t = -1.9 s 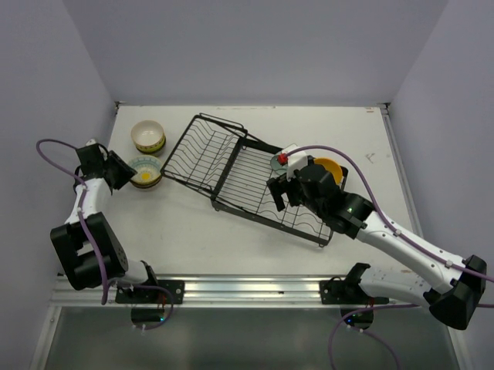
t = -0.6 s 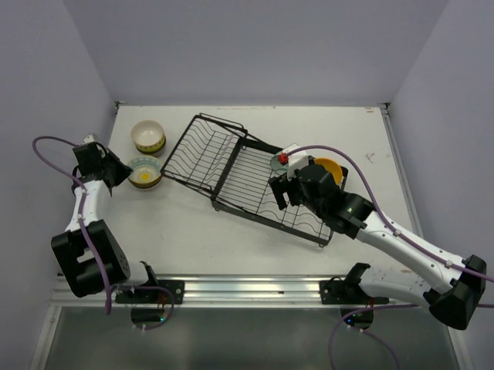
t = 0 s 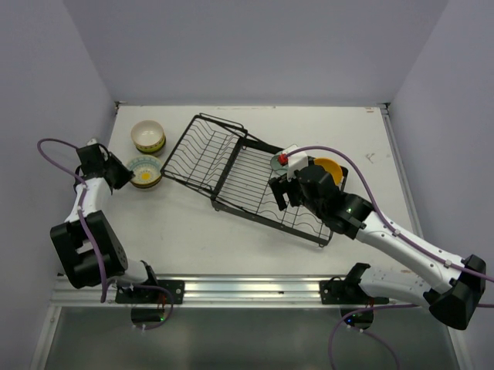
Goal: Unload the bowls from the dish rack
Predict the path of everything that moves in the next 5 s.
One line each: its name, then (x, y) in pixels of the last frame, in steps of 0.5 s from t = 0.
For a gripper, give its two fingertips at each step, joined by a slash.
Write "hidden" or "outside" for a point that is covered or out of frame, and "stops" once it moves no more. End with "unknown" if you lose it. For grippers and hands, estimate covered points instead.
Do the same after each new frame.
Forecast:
orange bowl: (324, 173) (324, 173) (324, 173) (324, 173) (324, 173) (324, 173) (322, 173) (320, 172) (324, 174) (324, 170) (313, 164)
robot's left gripper: (133, 175)/(133, 175) (135, 175)/(135, 175) (122, 158)/(132, 151) (138, 152)/(161, 145) (154, 156)/(179, 154) (156, 159)/(180, 157) (159, 160)/(182, 159) (159, 160)/(183, 159) (161, 160)/(184, 159) (162, 162)/(185, 162) (167, 161)/(189, 161)
robot's right gripper: (274, 191)/(296, 177) (274, 191)/(296, 177) (288, 180)/(314, 170) (321, 173)/(348, 173) (327, 174)/(351, 177) (324, 165)/(344, 167) (328, 164)/(339, 164) (332, 169)/(337, 168) (335, 172)/(339, 171) (340, 167)/(341, 167) (336, 164)/(336, 164)

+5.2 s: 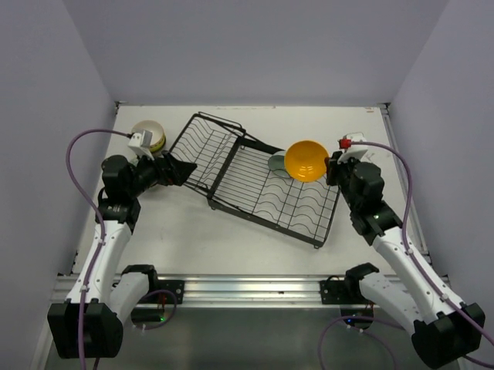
orange bowl: (306, 161) (254, 172) (220, 176) (211, 175) (183, 160) (140, 148) (131, 155) (136, 159) (142, 164) (143, 168) (144, 168)
robot's left gripper: (175, 160)/(195, 164) (194, 163)/(212, 173) (202, 172)/(207, 174) (199, 172)/(201, 173) (170, 162)/(171, 162) (111, 144)/(113, 143) (115, 170)/(117, 169) (122, 172)/(123, 171) (129, 172)/(131, 171) (121, 176)/(136, 166) (114, 167)/(133, 155)
robot's right gripper: (326, 159)/(327, 159) (267, 167)/(268, 167) (235, 167)/(236, 167) (227, 174)/(242, 163) (237, 181)/(260, 165) (275, 187)/(301, 174) (281, 186)/(308, 175) stops

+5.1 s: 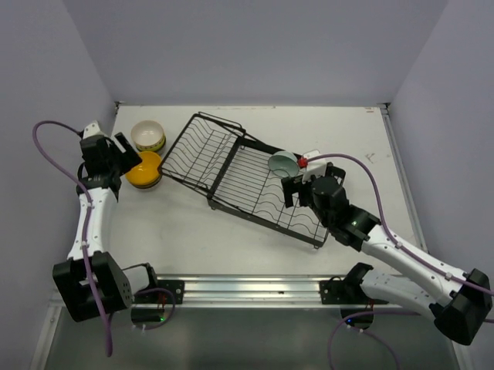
pale green bowl: (283, 164) (283, 164) (283, 164) (283, 164) (288, 162) (293, 161) (295, 160) (295, 160) (294, 160) stops
black wire dish rack: (251, 180) (251, 180) (251, 180) (251, 180) (256, 180) (262, 180) (264, 180) (264, 180) (264, 180) stops
robot's left gripper: (116, 166)/(136, 154) (138, 153)/(159, 146) (150, 152)/(171, 147) (153, 152)/(174, 148) (155, 152)/(175, 148) (155, 151)/(176, 147) stops
robot's right gripper: (284, 186)/(312, 176) (321, 185)/(348, 187) (332, 194)/(350, 199) (341, 187)/(346, 189) (352, 176)/(355, 177) (338, 158)/(357, 164) (306, 160)/(322, 157) (302, 164)/(313, 161) (307, 161)/(309, 160) (305, 160)/(307, 159) (302, 160)/(303, 159)

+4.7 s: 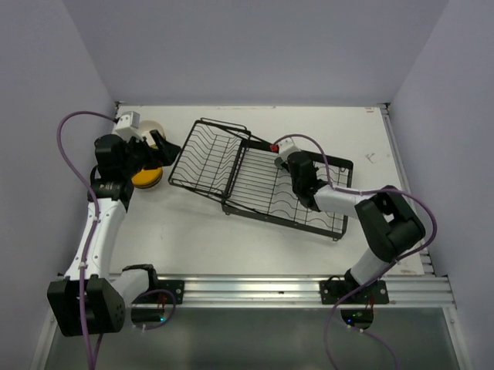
pale green bowl: (289, 162) (291, 163) (293, 164) (294, 165) (295, 166) (298, 167) (304, 169) (306, 173) (304, 172) (303, 169) (301, 168)
robot's right gripper: (303, 160)/(305, 159) (302, 159)/(303, 158) (304, 160)/(305, 159) (305, 160)/(306, 159) (306, 161)/(307, 160) (309, 162)/(310, 162) (315, 166)/(317, 166) (317, 172)/(318, 172) (315, 170)/(316, 169) (313, 165)/(315, 164) (310, 163)/(311, 163)

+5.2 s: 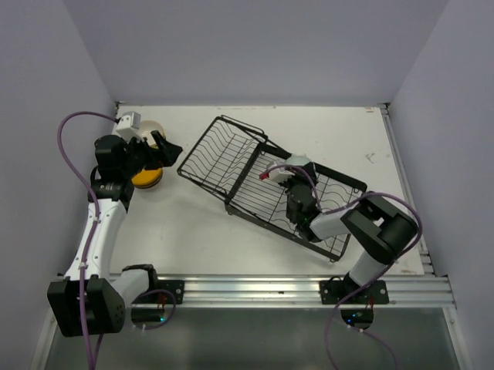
pale green bowl: (299, 167) (278, 168) (256, 176) (246, 183) (239, 183) (230, 170) (181, 114) (153, 121) (149, 127) (148, 130) (147, 131)
robot's left gripper: (160, 150)/(181, 148) (166, 147)/(187, 149) (210, 157)/(230, 176) (217, 165)/(235, 181) (228, 173)/(229, 173) (216, 165)/(216, 165) (165, 110)/(165, 110) (136, 130)/(136, 130) (136, 134)/(136, 134) (135, 137)/(135, 137) (132, 137)/(139, 133)
robot's right gripper: (309, 162)/(310, 161) (295, 157)/(296, 156) (272, 169)/(273, 168) (261, 176)/(262, 176) (258, 182)/(260, 182) (258, 189)/(271, 182) (271, 209)/(287, 201) (277, 213)/(296, 204) stops

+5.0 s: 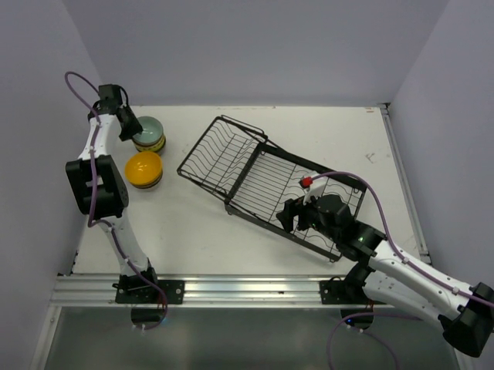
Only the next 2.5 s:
robot's left gripper: (132, 137)/(139, 133) (124, 133)/(136, 126) (149, 127)/(172, 122) (162, 154)/(187, 153) (150, 152)/(177, 148) (151, 154)/(178, 150)
robot's right gripper: (277, 215)/(295, 205) (276, 215)/(295, 206) (270, 203)/(292, 194) (290, 166)/(314, 165) (303, 169)/(330, 171) (301, 172)/(327, 174)

